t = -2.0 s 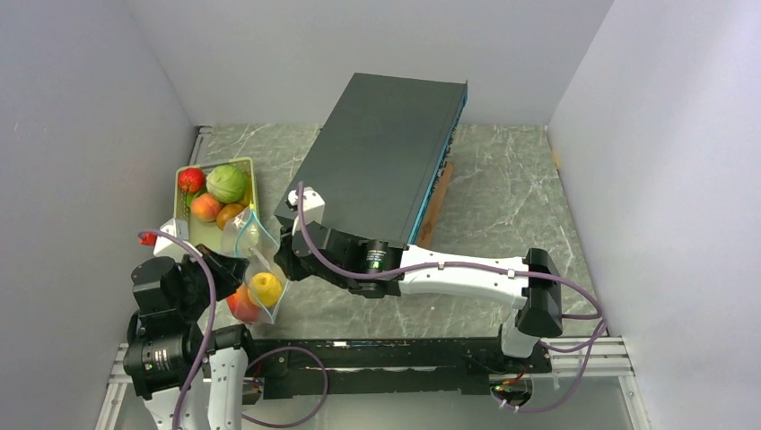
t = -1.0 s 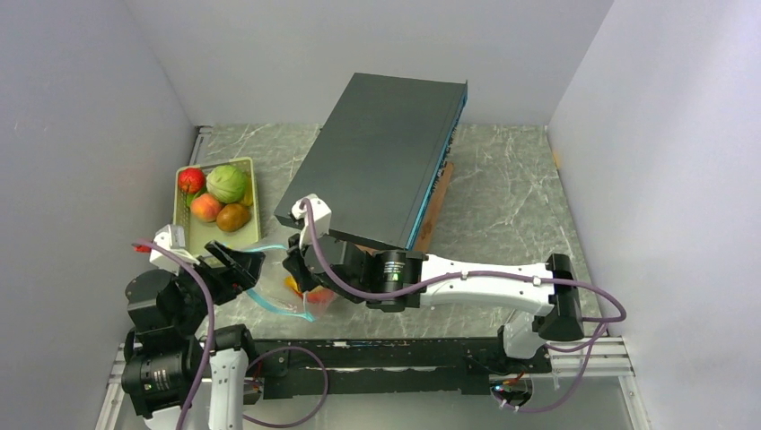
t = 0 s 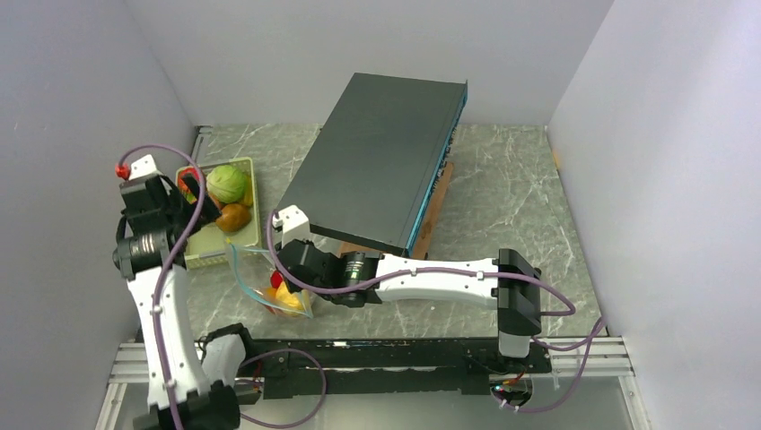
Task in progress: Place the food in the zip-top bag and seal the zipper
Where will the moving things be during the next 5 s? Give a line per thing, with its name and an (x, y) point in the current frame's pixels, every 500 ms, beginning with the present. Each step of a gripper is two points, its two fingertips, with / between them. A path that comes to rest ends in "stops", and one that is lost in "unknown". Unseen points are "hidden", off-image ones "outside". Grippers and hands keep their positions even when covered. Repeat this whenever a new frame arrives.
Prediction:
orange-pink peach: (206, 207) (206, 208) (207, 209) (207, 208) (212, 204) hidden hidden (238, 260) (249, 263) (252, 265) (265, 274)
green cabbage: (226, 183) (226, 183) (226, 183) (228, 181) (235, 179) (230, 198) (222, 214) stops
brown potato: (233, 216) (233, 216) (233, 216) (234, 215) (237, 215) (234, 228) (230, 238) stops
robot's left gripper: (174, 228)/(210, 207) (173, 219)/(201, 198) (186, 216)/(210, 198) (191, 209)/(214, 193) (195, 206)/(214, 195) (186, 191)/(211, 183) (163, 230)/(194, 217) (206, 258)/(235, 251) (233, 266)/(258, 261) (221, 267)/(255, 255) (198, 285)/(229, 266)
robot's right gripper: (283, 268)/(283, 267) (285, 256)/(285, 256) (277, 254)/(277, 254) (269, 259)/(269, 259) (270, 259)/(271, 259) (276, 257)/(276, 256) (278, 261)/(278, 261) (277, 259)/(277, 259) (270, 253)/(270, 253) stops

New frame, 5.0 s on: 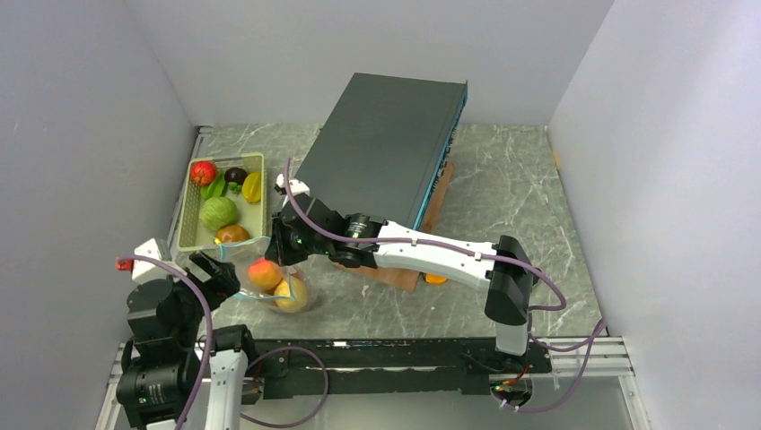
orange-pink peach: (265, 274) (253, 267) (262, 260) (267, 259) stops
green cabbage: (218, 214) (218, 214) (218, 214) (218, 214) (218, 214) (218, 213) (219, 213) (216, 209) (206, 199) (215, 208) (239, 239)
robot's left gripper: (197, 283)/(230, 264) (221, 287)/(234, 277) (188, 266)/(227, 247) (153, 203)/(195, 183) (173, 202)/(205, 184) (193, 213)/(223, 198) (201, 212)/(229, 199) (211, 207)/(218, 204) (199, 197)/(209, 193) (185, 201)/(201, 197) (226, 245)/(240, 240)

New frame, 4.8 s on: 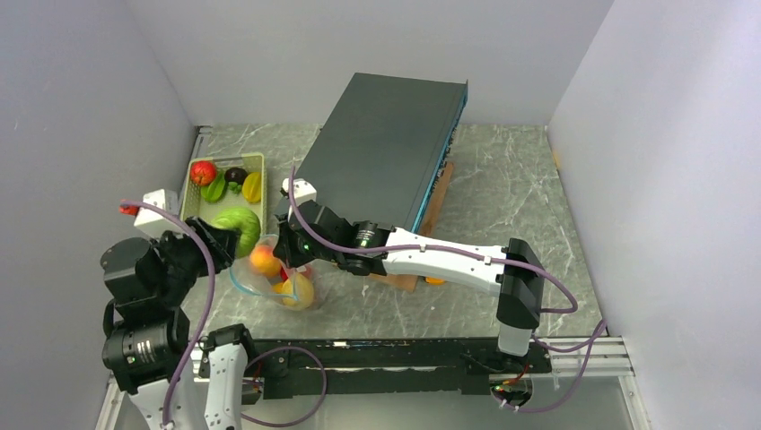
green cabbage: (235, 232) (244, 251) (246, 257) (250, 257) (253, 261) (253, 264) (253, 267) (258, 274) (264, 279) (268, 281) (264, 275)
yellow apple: (297, 292) (298, 292) (298, 292) (295, 293) (294, 293) (294, 291) (295, 290) (296, 288) (300, 286) (302, 284) (282, 298)
red-orange fruit: (293, 273) (298, 273) (301, 273) (298, 274) (298, 273) (302, 272) (305, 270) (306, 268) (306, 265) (307, 264) (271, 288)
robot's left gripper: (221, 233)/(236, 230) (231, 256)/(245, 251) (236, 259)/(249, 254) (234, 254)/(249, 251) (242, 255)/(255, 252) (232, 266)/(246, 261) (231, 265)/(261, 252) (209, 281)/(231, 266) (228, 306)/(234, 297) (236, 299)/(242, 287) (239, 285)/(239, 285)

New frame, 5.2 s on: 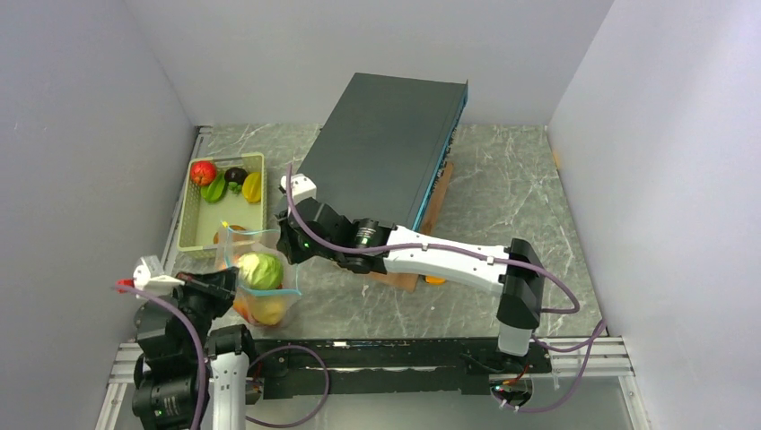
clear zip-top bag with blue zipper: (258, 278) (296, 273) (297, 271) (302, 277) stops
green cabbage: (262, 272) (285, 264) (284, 261) (293, 267) (291, 272) stops
yellow starfruit: (252, 186) (252, 186) (252, 186) (252, 186) (252, 186) (252, 186) (252, 186) (252, 186) (246, 187) (234, 193) (230, 213)
yellow apple: (268, 308) (304, 296) (306, 292) (314, 296) (311, 300) stops
red-orange fruit: (247, 305) (322, 277) (320, 274) (331, 275) stops
robot's left gripper: (235, 267)/(235, 267) (254, 270)/(254, 270) (257, 265)/(257, 265) (254, 263)/(259, 260) (211, 250)/(247, 235) (201, 207)/(231, 188) (225, 188)/(244, 173) (241, 194)/(261, 182) (245, 194)/(256, 187) (225, 200)/(239, 192) (219, 224)/(235, 218)
robot's right gripper: (278, 247)/(278, 247) (290, 247)/(290, 246) (294, 245)/(294, 245) (303, 253)/(303, 252) stops

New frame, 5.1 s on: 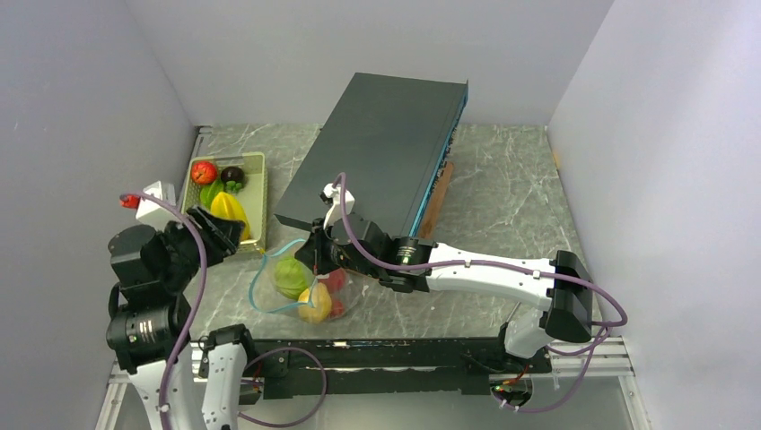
yellow starfruit: (230, 216) (266, 244) (282, 267) (286, 272) (292, 275) (283, 288) stops
robot's left gripper: (225, 228)/(241, 222) (263, 255)/(274, 249) (276, 277)/(286, 271) (281, 281)/(290, 276) (277, 279)/(292, 269) (263, 274)/(283, 264) (218, 255)/(247, 239) (195, 219)/(227, 205) (194, 204)/(221, 197) (197, 194)/(222, 195) (202, 195)/(216, 196)

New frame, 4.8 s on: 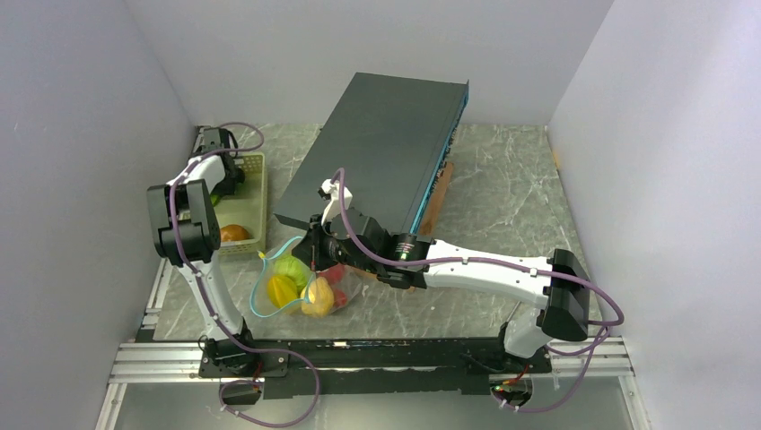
green starfruit: (213, 192) (215, 194) (219, 196) (234, 211) (259, 241) (280, 268) (288, 274) stops
robot's left gripper: (199, 194)/(219, 196) (209, 196)/(222, 198) (211, 202)/(225, 202) (225, 222)/(240, 217) (257, 255)/(268, 250) (279, 285)/(288, 281) (280, 288)/(294, 282) (259, 274)/(280, 267) (215, 257)/(246, 239) (202, 236)/(230, 209) (210, 226)/(228, 198)

